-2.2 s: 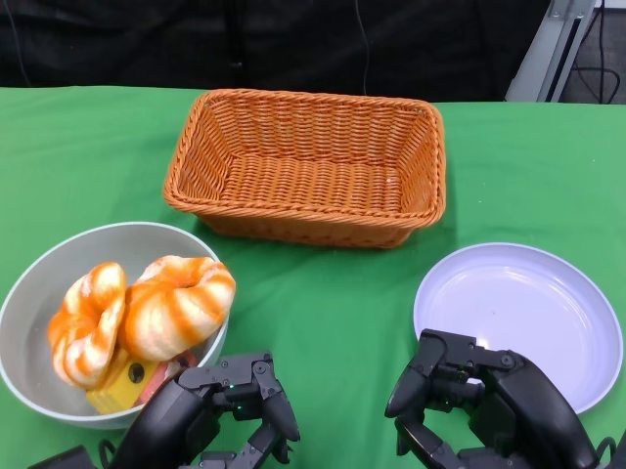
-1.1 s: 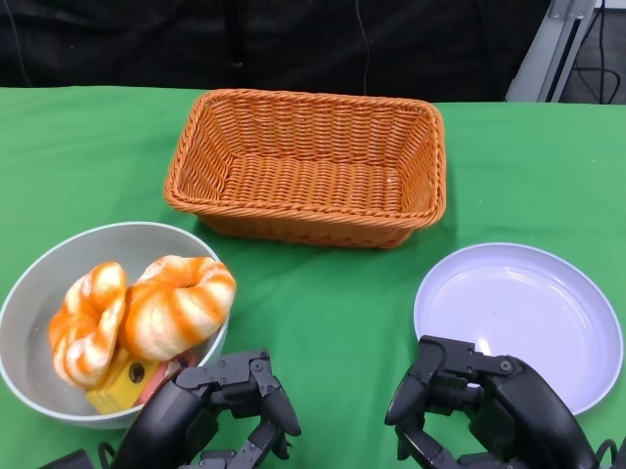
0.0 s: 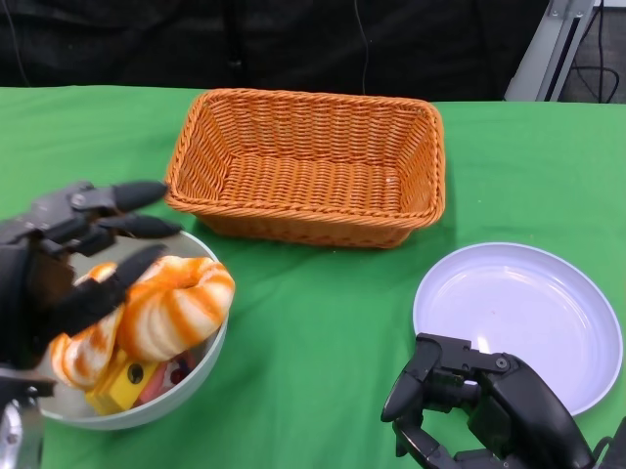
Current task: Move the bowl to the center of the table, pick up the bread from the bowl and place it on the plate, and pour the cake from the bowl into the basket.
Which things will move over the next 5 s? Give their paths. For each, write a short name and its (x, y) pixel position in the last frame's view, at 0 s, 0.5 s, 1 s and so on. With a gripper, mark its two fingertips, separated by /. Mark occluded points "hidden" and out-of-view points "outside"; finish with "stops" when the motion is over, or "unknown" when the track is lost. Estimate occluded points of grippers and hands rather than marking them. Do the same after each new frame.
grey bowl: (113, 323) (113, 323) (113, 323) (113, 323) (113, 323) (113, 323) (137, 326) (160, 328) (191, 332) (222, 340) (240, 346)
orange-striped ring bread: (88, 325) (88, 325) (88, 325) (88, 325) (88, 325) (88, 325) (112, 328) (136, 331) (168, 336) (201, 344) (218, 350)
orange-striped ring bread: (177, 307) (177, 307) (177, 307) (177, 307) (177, 307) (177, 307) (201, 307) (225, 306) (255, 307) (288, 317) (307, 324)
yellow cake slice: (123, 381) (123, 381) (123, 381) (123, 381) (123, 381) (123, 381) (149, 384) (176, 385) (209, 389) (239, 399) (253, 405)
salmon cake slice with berries: (160, 377) (160, 377) (160, 377) (160, 377) (160, 377) (160, 377) (187, 379) (213, 379) (243, 383) (272, 396) (287, 404)
left gripper: (163, 247)/(167, 188) (92, 215)/(82, 145) (35, 244)/(9, 177) (27, 251)/(0, 188) (36, 272)/(14, 214) (55, 265)/(40, 221) (82, 273)/(65, 231) (106, 279)/(85, 240) (132, 285)/(108, 247) (159, 291)/(137, 250) (173, 291)/(151, 249)

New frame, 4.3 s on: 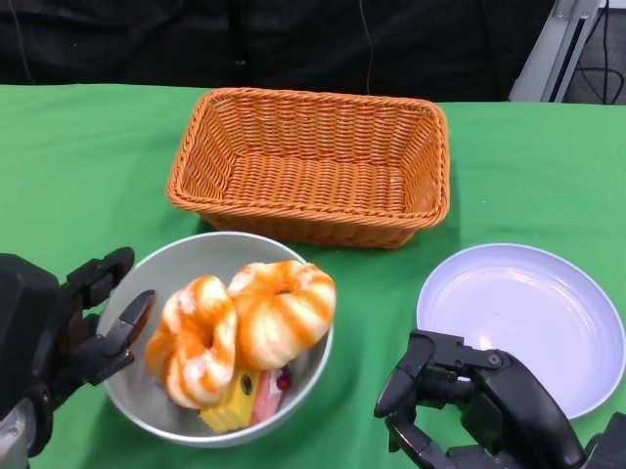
grey bowl: (215, 338) (233, 344) (250, 350) (264, 355) stops
orange-striped ring bread: (194, 342) (211, 348) (228, 353) (241, 358) stops
orange-striped ring bread: (281, 314) (299, 321) (318, 329) (332, 335) stops
yellow cake slice: (233, 396) (247, 403) (261, 410) (273, 415) stops
salmon cake slice with berries: (266, 393) (281, 400) (296, 408) (308, 414) stops
left gripper: (154, 291)/(131, 250) (168, 291)/(145, 249) (182, 290)/(159, 249) (188, 288)/(167, 245) (166, 276)/(150, 231) (143, 263)/(133, 217) (127, 256)/(123, 217) (118, 255)/(126, 236) (116, 255)/(129, 243) (120, 254)/(131, 241) (121, 254)/(132, 240)
right gripper: (387, 419)/(376, 414) (386, 419)/(375, 414) (385, 419)/(373, 414) (385, 419)/(374, 413) (391, 418)/(380, 410) (398, 416)/(386, 408) (393, 425)/(373, 415) (371, 451)/(331, 438) (350, 454)/(293, 418) (331, 442)/(259, 370) (315, 428)/(231, 330)

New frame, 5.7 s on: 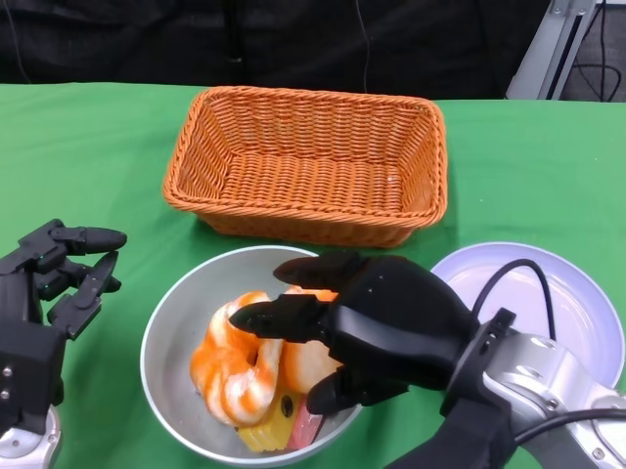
orange-striped ring bread: (239, 358) (237, 359) (231, 358) (224, 357) (220, 358) (221, 359) (224, 347) (222, 326) (225, 303) (229, 286) (262, 269)
orange-striped ring bread: (331, 337) (327, 337) (320, 337) (313, 337) (306, 332) (304, 327) (312, 321) (318, 309) (320, 294) (324, 284) (351, 274)
yellow cake slice: (271, 415) (271, 415) (265, 412) (258, 408) (252, 404) (252, 405) (251, 407) (245, 405) stops
salmon cake slice with berries: (306, 414) (306, 414) (301, 413) (296, 412) (294, 411) (295, 410) (296, 408) stops
left gripper: (116, 252)/(126, 238) (104, 243)/(113, 229) (100, 240)/(111, 227) (95, 238)/(109, 226) (93, 238)/(106, 227) (93, 242)/(105, 231) (93, 242)/(105, 231) (91, 243)/(103, 231) (95, 244)/(107, 233) stops
right gripper: (307, 405)/(230, 319) (274, 401)/(194, 324) (266, 403)/(190, 333) (261, 406)/(189, 342) (247, 396)/(192, 348) (247, 394)/(192, 352) (250, 379)/(198, 336) (249, 354)/(198, 308) (252, 328)/(202, 280) (262, 314)/(208, 265) (297, 296)/(246, 252)

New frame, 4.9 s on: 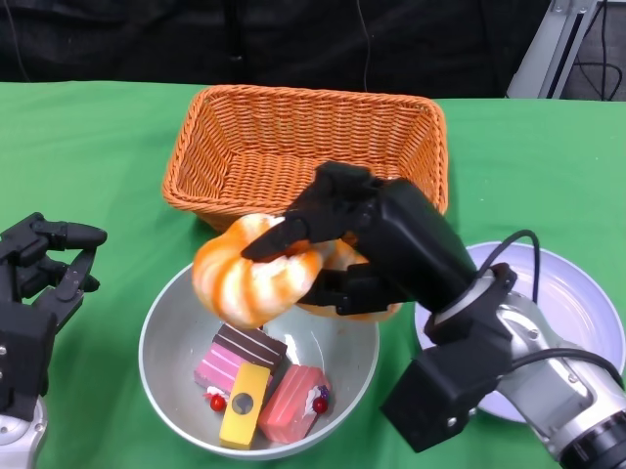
orange-striped ring bread: (257, 271) (290, 258) (296, 257) (331, 252) (386, 254) (444, 259) (477, 272) (506, 275) (496, 281) (485, 288) (478, 292)
orange-striped ring bread: (347, 275) (373, 270) (378, 271) (407, 273) (456, 284) (508, 300) (534, 320) (555, 324) (553, 330) (549, 337) (547, 341)
lavender plate: (518, 330) (518, 330) (518, 330) (518, 330) (518, 330) (518, 330) (518, 330) (518, 330) (532, 330) stops
left gripper: (95, 248)/(107, 236) (94, 249)/(106, 237) (96, 250)/(108, 238) (95, 249)/(107, 237) (90, 249)/(102, 236) (85, 249)/(97, 237) stops
right gripper: (292, 298)/(242, 254) (326, 286)/(277, 241) (333, 285)/(284, 240) (366, 279)/(318, 235) (418, 279)/(371, 238) (472, 283)/(429, 243) (500, 294)/(464, 256) (517, 299)/(490, 262) (503, 303)/(480, 271) (490, 312)/(469, 280) (482, 317)/(462, 284)

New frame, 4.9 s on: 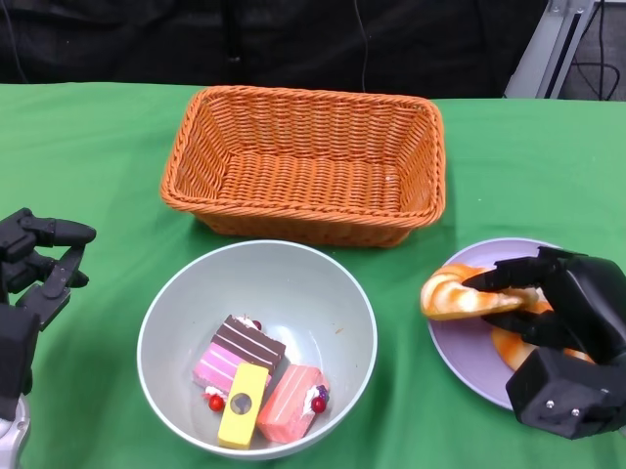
orange-striped ring bread: (478, 291) (476, 294) (475, 295) (476, 289) (498, 272) (514, 259) (518, 288) (511, 291) (504, 294) (497, 298) (492, 298)
orange-striped ring bread: (547, 341) (547, 344) (548, 352) (551, 362) (551, 361) (553, 360) (552, 359) (550, 357) (548, 362) (545, 366) (544, 368)
lavender plate: (534, 328) (533, 331) (531, 337) (530, 342) (530, 342) (530, 342) (530, 342) (530, 342) stops
right gripper: (482, 317)/(462, 283) (480, 318)/(462, 284) (478, 313)/(464, 280) (478, 301)/(469, 267) (499, 291)/(494, 257) (517, 283)/(509, 253) (526, 310)/(511, 283) (521, 316)/(504, 286) (515, 325)/(495, 290) (509, 334)/(487, 294) (504, 338)/(480, 291)

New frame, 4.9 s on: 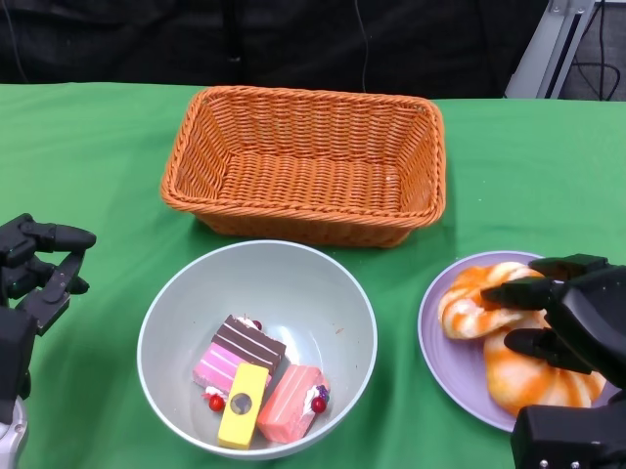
orange-striped ring bread: (492, 299) (491, 295) (488, 321) stops
left gripper: (83, 250)/(96, 238) (84, 249)/(97, 237) (85, 248)/(98, 236) (86, 248)/(99, 236) (121, 263)/(134, 239) (153, 293)/(172, 243) (163, 386)/(214, 278) (153, 457)/(227, 375) (160, 462)/(221, 410) (169, 463)/(226, 420) (182, 465)/(238, 426)
right gripper: (505, 339)/(481, 294) (498, 330)/(475, 270) (480, 329)/(456, 261) (444, 304)/(424, 230) (453, 300)/(451, 234) (463, 300)/(476, 241) (476, 318)/(492, 254) (472, 326)/(491, 258) stops

